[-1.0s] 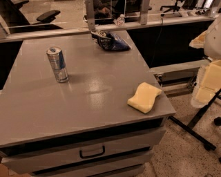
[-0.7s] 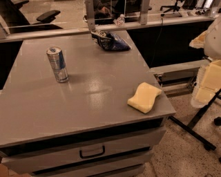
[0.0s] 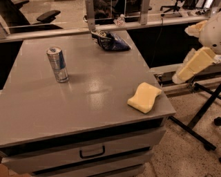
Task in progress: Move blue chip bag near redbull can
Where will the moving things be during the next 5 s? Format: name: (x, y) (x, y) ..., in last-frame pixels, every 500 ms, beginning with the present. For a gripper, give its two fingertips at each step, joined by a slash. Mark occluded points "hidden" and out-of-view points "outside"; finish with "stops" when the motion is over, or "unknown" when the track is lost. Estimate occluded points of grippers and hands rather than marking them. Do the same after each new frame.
blue chip bag: (110, 41) (110, 41) (110, 41) (110, 41) (110, 41) (110, 41) (110, 41) (110, 41) (110, 41) (107, 42) (105, 43)
white robot gripper with yellow fingers: (175, 81)/(186, 30) (166, 75)/(181, 27) (157, 70)/(176, 24) (145, 66)/(163, 26) (132, 62)/(150, 28) (121, 59)/(137, 27) (112, 56)/(125, 25) (105, 54)/(118, 25) (102, 47)/(109, 30) (102, 43)/(107, 32) (102, 40)/(107, 31)

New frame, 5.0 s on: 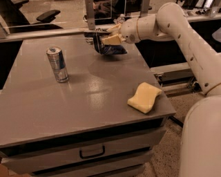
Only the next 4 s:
blue chip bag: (105, 43) (102, 45) (100, 47) (94, 51) (84, 59) (81, 61) stops
white robot gripper with yellow fingers: (102, 40)/(107, 31) (99, 43)/(104, 33) (96, 46)/(101, 35) (91, 51)/(95, 39) (80, 60)/(82, 49) (76, 62)/(78, 51) (78, 67)/(85, 46) (82, 72)/(97, 39) (90, 71)/(113, 34)

